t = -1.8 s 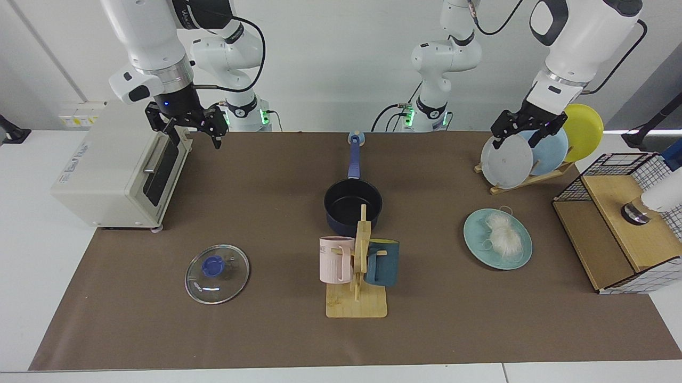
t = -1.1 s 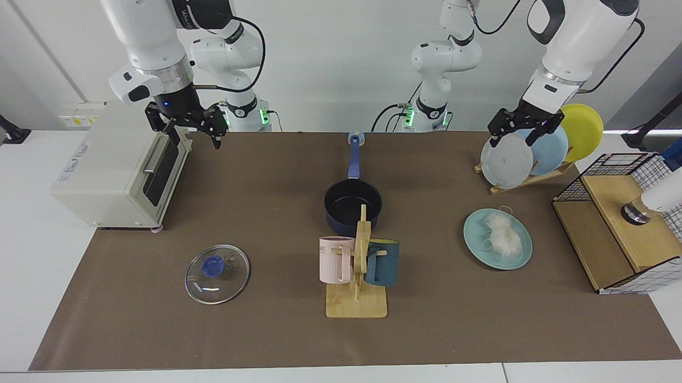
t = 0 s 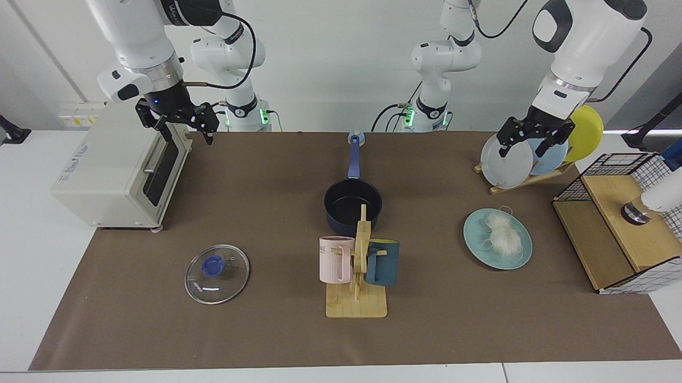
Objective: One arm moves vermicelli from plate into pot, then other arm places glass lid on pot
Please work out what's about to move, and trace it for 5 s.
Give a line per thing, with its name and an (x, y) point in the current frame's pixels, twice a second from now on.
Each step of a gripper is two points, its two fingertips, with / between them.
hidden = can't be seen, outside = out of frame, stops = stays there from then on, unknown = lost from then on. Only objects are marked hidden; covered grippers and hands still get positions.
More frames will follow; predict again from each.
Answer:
white vermicelli bundle: (503, 235) (503, 235) (503, 235) (503, 235) (504, 235) (506, 232) (481, 210) (412, 192) (363, 194) (354, 204) (350, 210)
glass lid with blue knob: (217, 273) (217, 273) (217, 273) (217, 273) (217, 273) (217, 273) (217, 273) (217, 273) (217, 274) (214, 275) (208, 259)
robot's left gripper: (504, 155)/(537, 155) (506, 205)/(539, 204) (504, 231)/(534, 231) (492, 237)/(521, 237) (491, 240)/(517, 238) (495, 241)/(509, 240) (491, 219)/(504, 216) (392, 185)/(405, 183) (354, 191)/(367, 191) (346, 202)/(358, 202) (344, 207)/(358, 207)
robot's right gripper: (172, 141)/(210, 143) (176, 185)/(214, 187) (180, 242)/(216, 243) (186, 269)/(221, 269) (191, 277)/(225, 277) (195, 278)/(228, 278) (197, 275)/(230, 274) (197, 270)/(230, 270) (203, 271)/(225, 271) (202, 273)/(225, 273) (193, 258)/(218, 258)

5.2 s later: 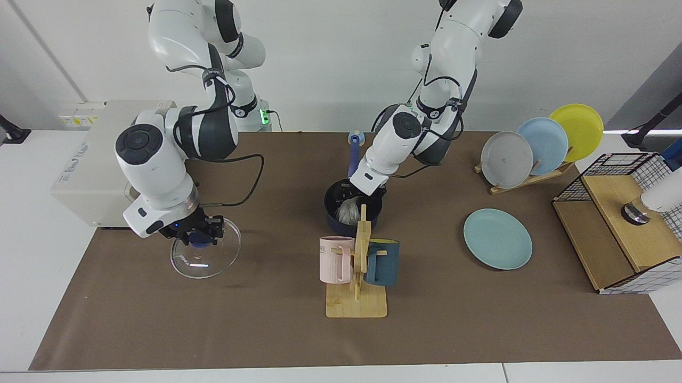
glass lid with blue knob: (206, 248) (226, 216) (279, 200) (334, 192) (352, 195) stops
robot's left gripper: (340, 206)/(362, 206) (359, 192)/(388, 191) (415, 174)/(448, 171) (483, 147)/(517, 146) (497, 145)/(531, 144) (504, 154)/(539, 153) stops
robot's right gripper: (190, 244)/(215, 244) (192, 211)/(217, 211) (253, 196)/(277, 198) (325, 182)/(347, 186) (345, 186)/(366, 190) (348, 187)/(369, 191) (346, 191)/(366, 194) (344, 192)/(365, 196) (343, 193)/(363, 197) (340, 192)/(368, 197) (334, 187)/(365, 193)

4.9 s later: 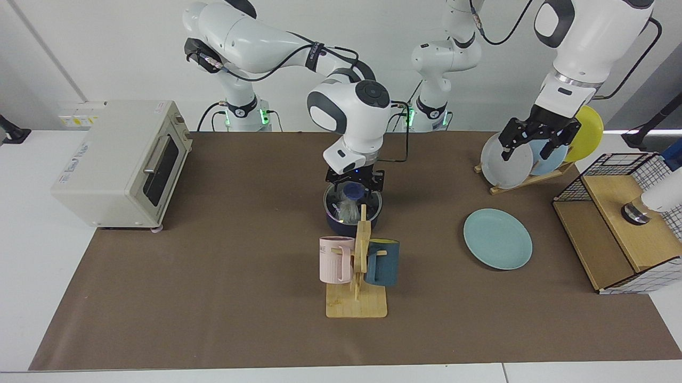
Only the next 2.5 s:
robot's right gripper: (337, 190)/(368, 196) (313, 163)/(346, 169) (234, 145)/(273, 150) (188, 149)/(228, 153) (172, 143)/(210, 145) (176, 139)/(214, 140)

